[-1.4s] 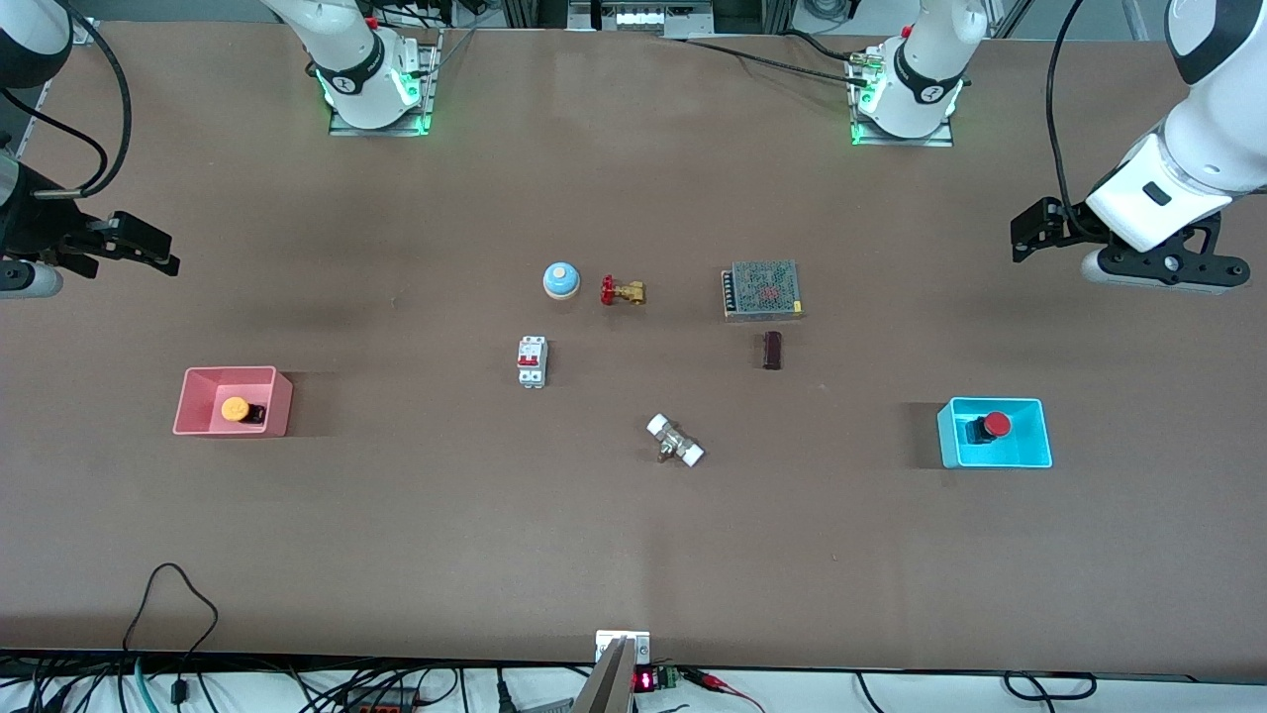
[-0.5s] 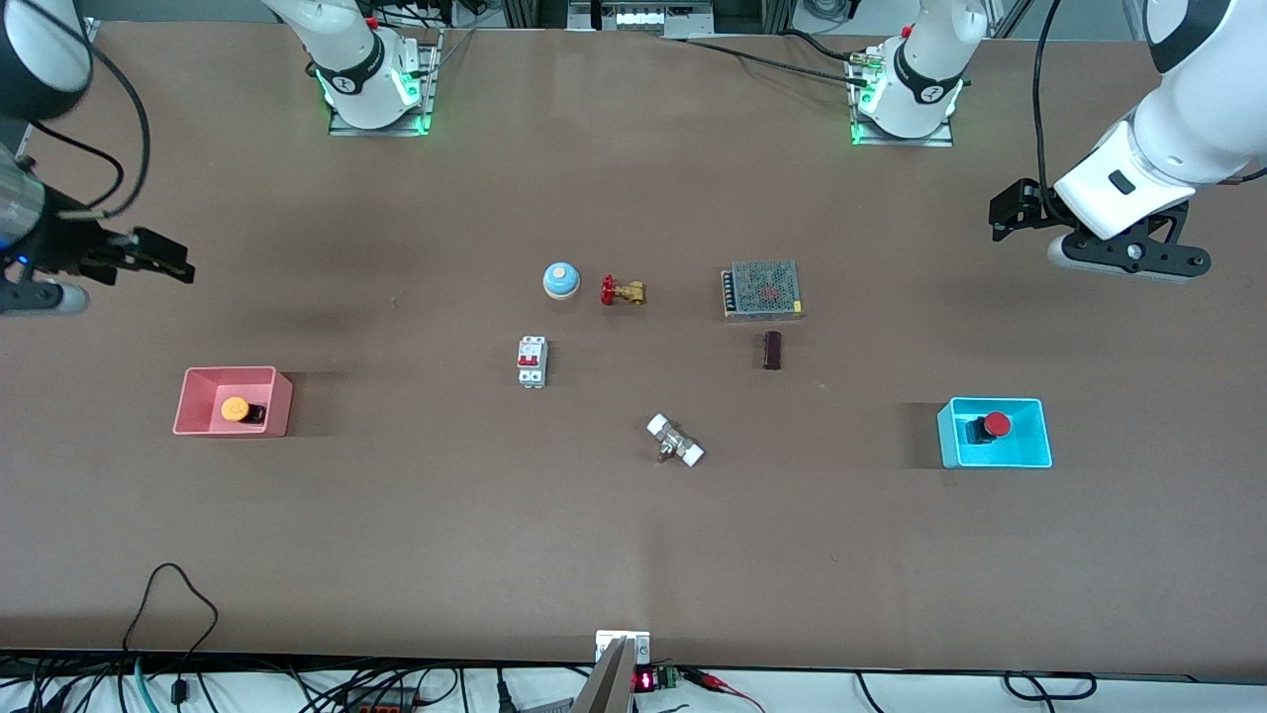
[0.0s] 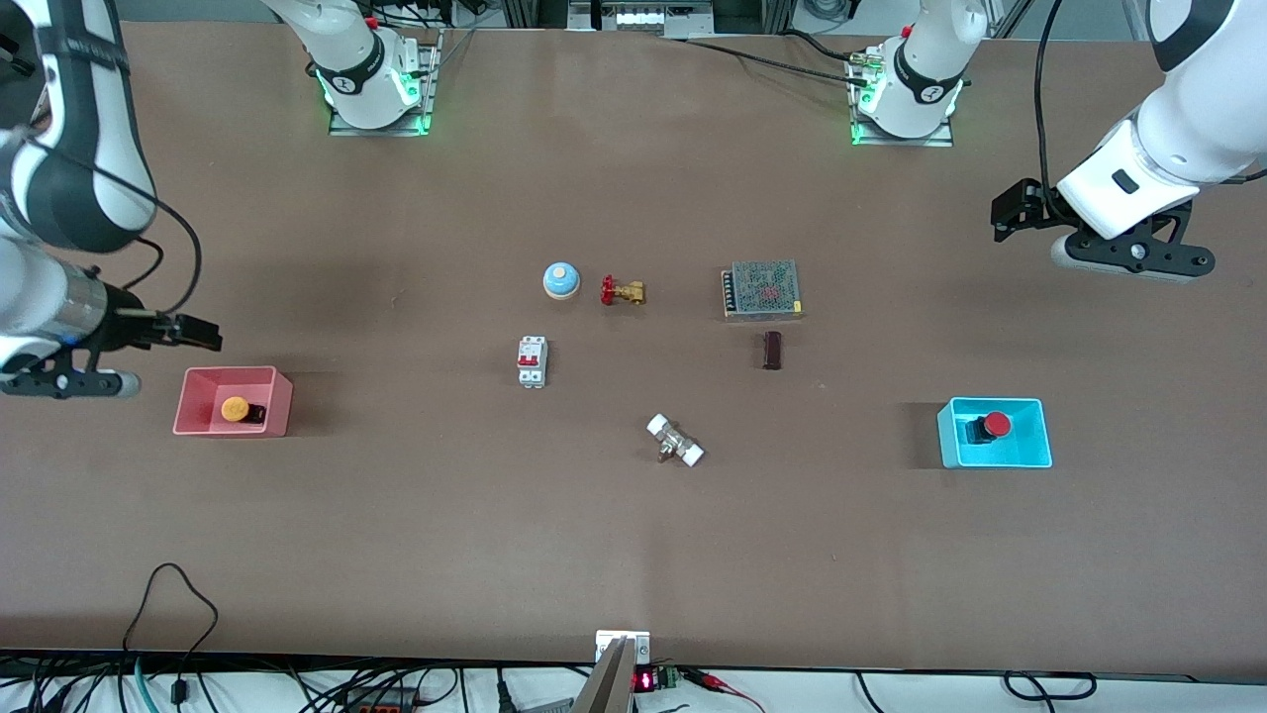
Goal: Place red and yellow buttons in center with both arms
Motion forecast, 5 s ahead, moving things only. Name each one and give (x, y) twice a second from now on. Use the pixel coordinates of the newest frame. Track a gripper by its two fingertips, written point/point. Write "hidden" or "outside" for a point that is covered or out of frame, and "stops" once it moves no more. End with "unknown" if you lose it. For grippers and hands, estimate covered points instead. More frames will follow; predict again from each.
yellow push button: (241, 410) (241, 410) (241, 410) (241, 410) (241, 410) (241, 410) (241, 410) (241, 410) (239, 410) (235, 410) (220, 394)
robot's left gripper: (999, 235)/(1076, 246) (999, 237)/(1075, 248) (999, 238)/(1076, 248) (1000, 238)/(1077, 248) (1005, 242)/(1083, 253) (1012, 248)/(1090, 258) (999, 277)/(1071, 285) (1007, 303)/(1076, 308) (1002, 342)/(1068, 345) (1001, 344)/(1066, 347) (975, 386)/(1035, 385)
robot's right gripper: (150, 342)/(214, 343) (162, 371)/(223, 373) (161, 381)/(222, 384) (167, 395)/(227, 398) (172, 401)/(231, 404) (189, 405)/(245, 407) (196, 408)/(251, 410) (208, 409)/(247, 409) (218, 409)/(243, 410) (218, 410)/(242, 409) (196, 396)/(222, 394)

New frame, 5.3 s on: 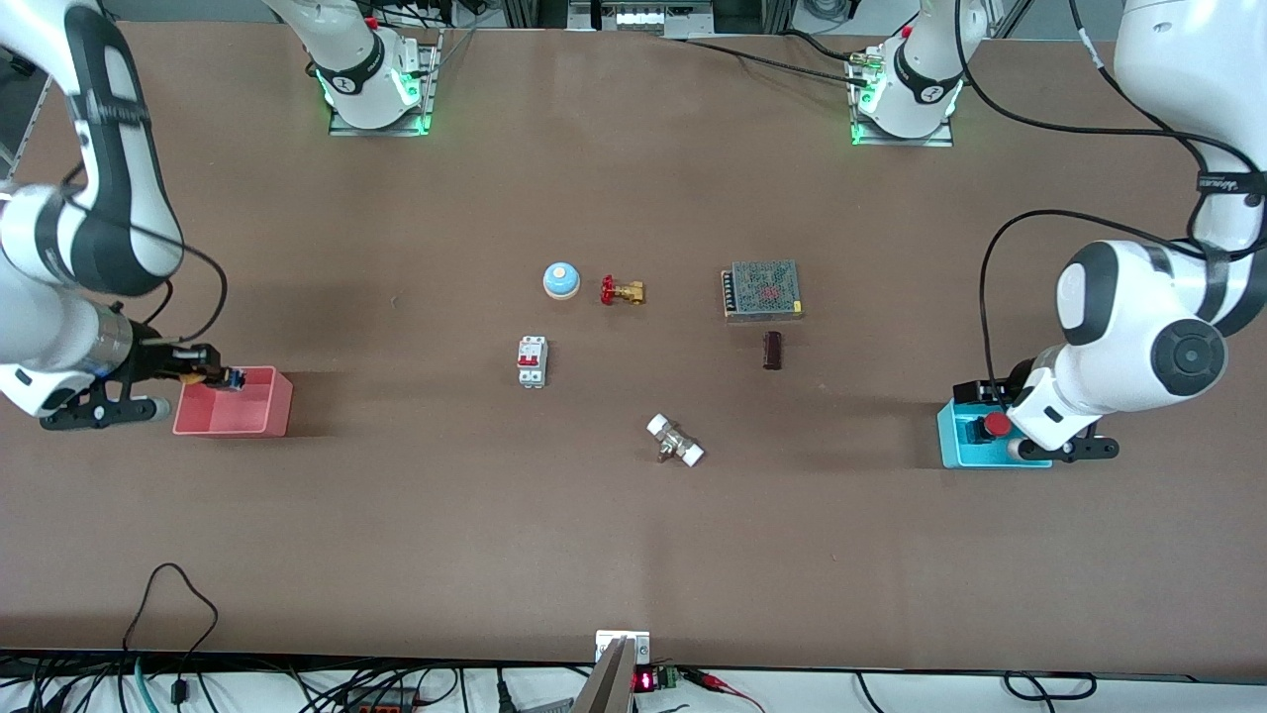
yellow push button: (208, 376) (279, 365) (351, 354) (420, 343) hidden hidden hidden (430, 351) stops
red push button: (990, 426) hidden hidden hidden hidden hidden hidden (742, 406) stops
robot's left gripper: (960, 398)/(1017, 396) (978, 420)/(1035, 419) (970, 430)/(1014, 430) (977, 428)/(996, 428) (969, 394)/(992, 396) (800, 385)/(821, 385) (747, 400)/(766, 399) (741, 408)/(779, 405) (745, 397)/(801, 393) (820, 380)/(887, 380) (925, 320)/(1003, 327)
robot's right gripper: (188, 375)/(215, 372) (250, 355)/(277, 352) (337, 358)/(363, 355) (397, 352)/(421, 350) (402, 352)/(426, 351) (406, 353)/(430, 352) (405, 354)/(432, 352) (398, 362)/(436, 360) (339, 379)/(399, 383) (217, 345)/(282, 356) (78, 263)/(155, 277)

